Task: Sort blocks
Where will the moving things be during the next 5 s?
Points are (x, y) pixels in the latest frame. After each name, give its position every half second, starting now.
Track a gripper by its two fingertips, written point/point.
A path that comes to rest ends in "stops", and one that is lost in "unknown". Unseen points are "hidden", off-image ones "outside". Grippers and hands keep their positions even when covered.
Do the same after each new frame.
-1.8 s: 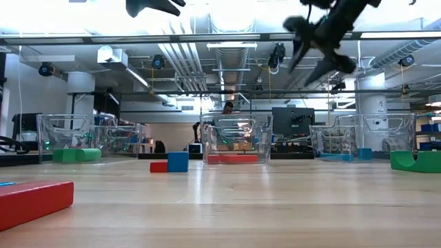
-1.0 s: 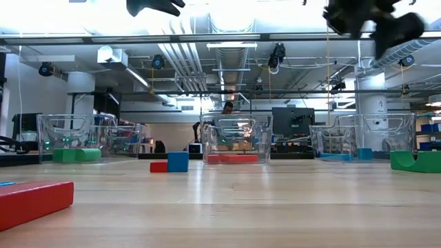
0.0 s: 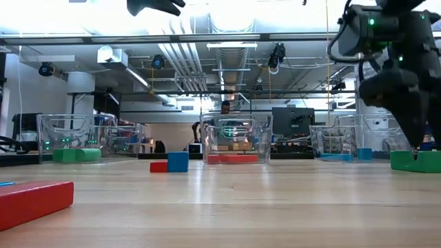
green arch block: (419, 161) (419, 161) (413, 154) (380, 117) hidden hidden hidden hidden hidden hidden hidden
right gripper: (416, 147)/(440, 146) (418, 172)/(427, 168) (415, 165)/(424, 161) (384, 119)/(392, 117) outside outside outside outside outside outside outside

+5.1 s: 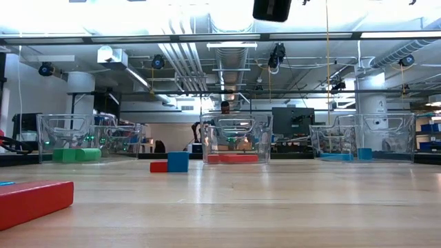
green arch block: hidden hidden (114, 69) (109, 96) (118, 117) (120, 137) (120, 146) (118, 149) (117, 152) stops
left gripper: outside outside (112, 69)/(121, 67) (105, 95)/(116, 95) (116, 118)/(125, 116) (116, 123)/(127, 123) (116, 110)/(126, 110) (115, 85)/(123, 85) (115, 60)/(120, 59) (114, 38)/(116, 25) outside
right gripper: outside outside (258, 30)/(269, 49) (258, 32)/(268, 52) (258, 32)/(267, 52) (258, 32)/(267, 52) (259, 25)/(267, 46) (260, 15)/(267, 37) (261, 4)/(266, 27) outside outside

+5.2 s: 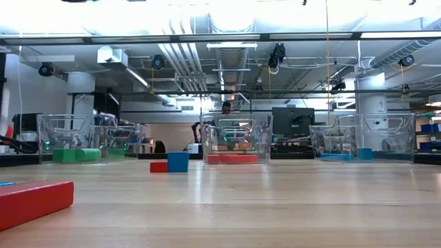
right gripper: outside outside (39, 34)/(108, 86) (23, 37)/(82, 123) (7, 40)/(56, 159) (0, 38)/(33, 166) (0, 64)/(30, 152) (0, 72)/(34, 144) (0, 46)/(20, 146) (0, 60)/(23, 152) (0, 98)/(40, 156)

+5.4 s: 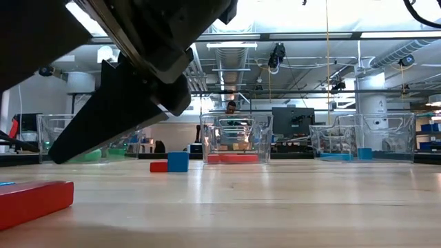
long red block: (33, 203) (33, 203) (33, 203) (34, 202) (34, 202) (35, 202) (40, 201) (45, 200) (132, 89) (193, 52) (221, 83)
left gripper: outside outside outside outside outside outside outside outside (14, 26)/(22, 25) (38, 17)/(44, 15) (54, 12)/(58, 10)
right gripper: (0, 127)/(54, 160) (0, 141)/(52, 173) (0, 174)/(55, 187) (0, 207)/(64, 197) (0, 216)/(64, 198) (0, 220)/(63, 198) (0, 224)/(71, 194) (0, 227)/(81, 187) (127, 93)/(154, 89) (188, 48)/(207, 56) (216, 80)/(231, 86)

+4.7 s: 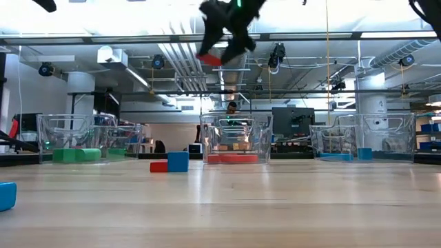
long red block: (209, 59) (229, 98) (242, 122) (242, 121) (240, 120) (238, 119) (235, 117) (234, 117) (234, 118) (225, 111) (216, 105)
left gripper: (50, 12)/(55, 10) (56, 13)/(61, 10) (60, 13)/(65, 10) (61, 11)/(66, 9) (63, 11)/(68, 9) (64, 11)/(69, 9) (65, 12)/(70, 9) (67, 12)/(71, 9) (69, 12)/(73, 9) stops
right gripper: (201, 54)/(222, 63) (227, 97)/(237, 101) (242, 123)/(247, 125) (240, 121)/(246, 124) (238, 119)/(245, 123) (234, 116)/(243, 122) (230, 113)/(242, 120) (229, 112)/(241, 120) (229, 113)/(242, 121) (220, 105)/(234, 116) (212, 98)/(226, 110)

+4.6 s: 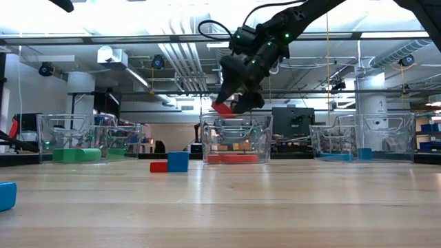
long red block: (223, 110) (214, 103) (217, 108) (222, 114) (232, 121) (237, 126) (236, 132) (235, 152) (235, 156) stops
left gripper: (69, 12)/(73, 10) (70, 14)/(74, 11) (71, 17)/(76, 6) (74, 20)/(81, 7) (76, 23)/(83, 10) (76, 23)/(83, 11) (76, 24)/(83, 11) (77, 24)/(84, 12) (83, 15)/(88, 10) outside (17, 43)/(33, 24)
right gripper: (217, 103)/(232, 114) (210, 97)/(224, 109) (210, 103)/(226, 113) (216, 110)/(230, 119) (228, 119)/(236, 124) (237, 126)/(242, 128) (234, 126)/(243, 128) (239, 123)/(248, 126) (255, 67)/(254, 62) outside outside

